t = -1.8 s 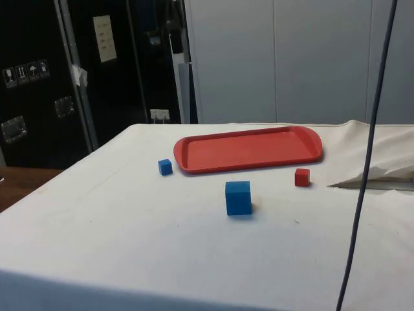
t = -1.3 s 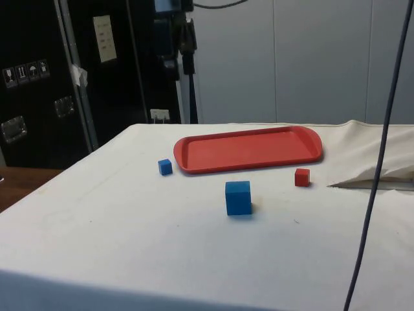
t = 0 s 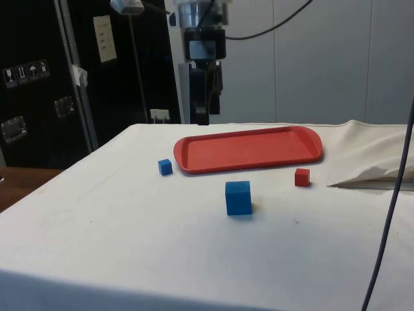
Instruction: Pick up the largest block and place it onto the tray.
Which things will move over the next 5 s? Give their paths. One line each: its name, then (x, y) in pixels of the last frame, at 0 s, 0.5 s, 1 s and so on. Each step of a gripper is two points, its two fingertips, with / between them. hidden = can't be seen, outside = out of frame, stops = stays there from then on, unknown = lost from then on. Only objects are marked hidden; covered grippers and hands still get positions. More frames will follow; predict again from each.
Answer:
large blue cube: (238, 198) (238, 198) (238, 198) (238, 198) (238, 198) (238, 198) (238, 198) (238, 197) (235, 194) (226, 181) (214, 159)
black robot gripper: (203, 124)/(214, 113) (207, 133)/(217, 121) (213, 149)/(223, 135) (217, 165)/(225, 148) (228, 174)/(234, 156) (232, 188)/(236, 168) (236, 200)/(239, 179) (239, 205)/(240, 188) (238, 204)/(238, 191) (228, 190)/(229, 178) (215, 168)/(217, 157)

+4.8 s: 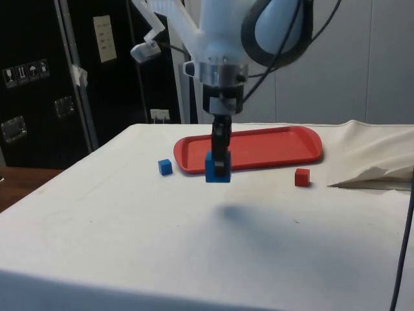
large blue cube: (218, 167) (208, 147) (197, 128) (191, 112) (204, 114) (216, 115) (226, 117) (228, 121) (226, 128) (228, 138) (227, 143)
black robot gripper: (219, 176)/(221, 165) (208, 155)/(211, 146) (198, 135)/(201, 127) (191, 119)/(196, 112) (203, 120)/(208, 113) (215, 121)/(219, 114) (226, 122)/(230, 117) (227, 126)/(232, 121) (224, 134)/(229, 128) (226, 144)/(231, 137) (224, 146)/(232, 137)

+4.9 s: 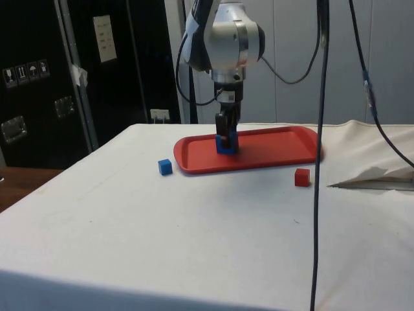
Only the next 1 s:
black robot gripper: (225, 147)/(232, 139) (222, 141)/(232, 130) (217, 129)/(228, 118)

